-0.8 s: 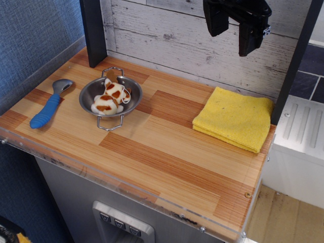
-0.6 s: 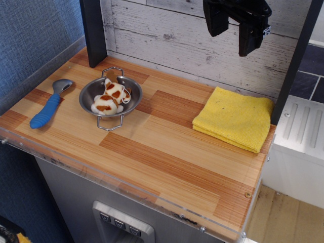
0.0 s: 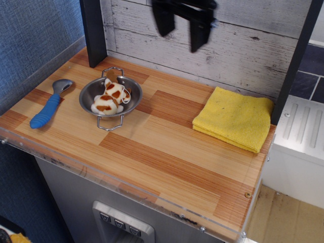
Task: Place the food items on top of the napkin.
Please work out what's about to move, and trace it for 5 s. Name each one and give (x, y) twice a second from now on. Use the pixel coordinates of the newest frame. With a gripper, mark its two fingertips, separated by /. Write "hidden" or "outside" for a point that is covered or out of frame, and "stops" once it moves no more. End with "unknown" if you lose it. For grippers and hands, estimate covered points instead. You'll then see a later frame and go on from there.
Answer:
white and brown plush toy: (111, 98) (111, 98) (111, 98) (111, 98) (111, 98) (110, 98) (108, 86) (128, 58) (172, 48) (216, 80) (232, 102)
black robot gripper: (165, 35)/(195, 51) (114, 41)/(147, 51) (102, 74)/(135, 82) (94, 90)/(127, 98) (87, 102)/(119, 110) (91, 104)/(117, 111) (91, 92)/(114, 98) (109, 61)/(135, 69) (153, 49)/(179, 61) (198, 80)/(223, 93) (215, 102)/(237, 115)

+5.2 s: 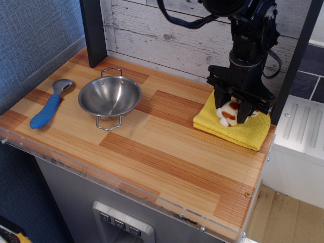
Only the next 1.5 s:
black robot gripper: (220, 109)/(241, 123) (208, 101)/(240, 116) (200, 77)/(235, 91) (192, 53)/(230, 67)

